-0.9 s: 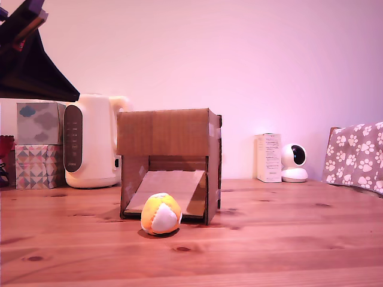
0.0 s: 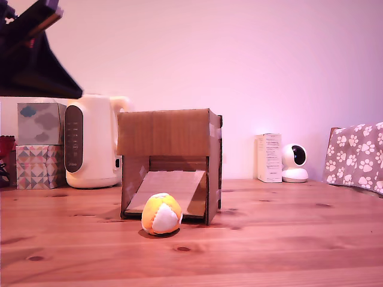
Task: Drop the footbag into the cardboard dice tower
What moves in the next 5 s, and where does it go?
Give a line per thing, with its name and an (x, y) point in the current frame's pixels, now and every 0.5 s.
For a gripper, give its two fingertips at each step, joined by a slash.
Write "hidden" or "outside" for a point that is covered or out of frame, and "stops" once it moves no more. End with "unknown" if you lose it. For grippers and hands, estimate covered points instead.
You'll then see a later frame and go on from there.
yellow and white footbag: (161, 214) (161, 214) (161, 214) (161, 214) (161, 214) (161, 214) (160, 202) (153, 146) (153, 108) (163, 95) (173, 83)
gripper: (81, 92)/(81, 92) (98, 116)/(99, 116) (121, 153)/(127, 149) (131, 169)/(169, 157) (152, 198)/(191, 195) (147, 214)/(179, 213) (165, 218)/(171, 217) (161, 169)/(165, 168) (150, 52)/(154, 50) (164, 39)/(168, 36) (179, 75)/(183, 73)

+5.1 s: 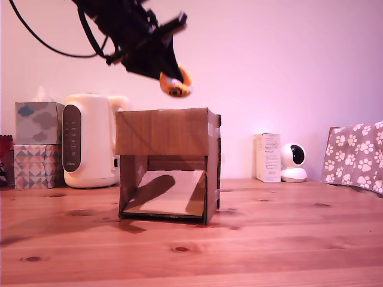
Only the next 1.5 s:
yellow and white footbag: (175, 81) (178, 160) (140, 215) (140, 215)
gripper: (180, 83)/(184, 82) (171, 79)/(192, 71) (170, 63)/(178, 58) (158, 46)/(158, 45)

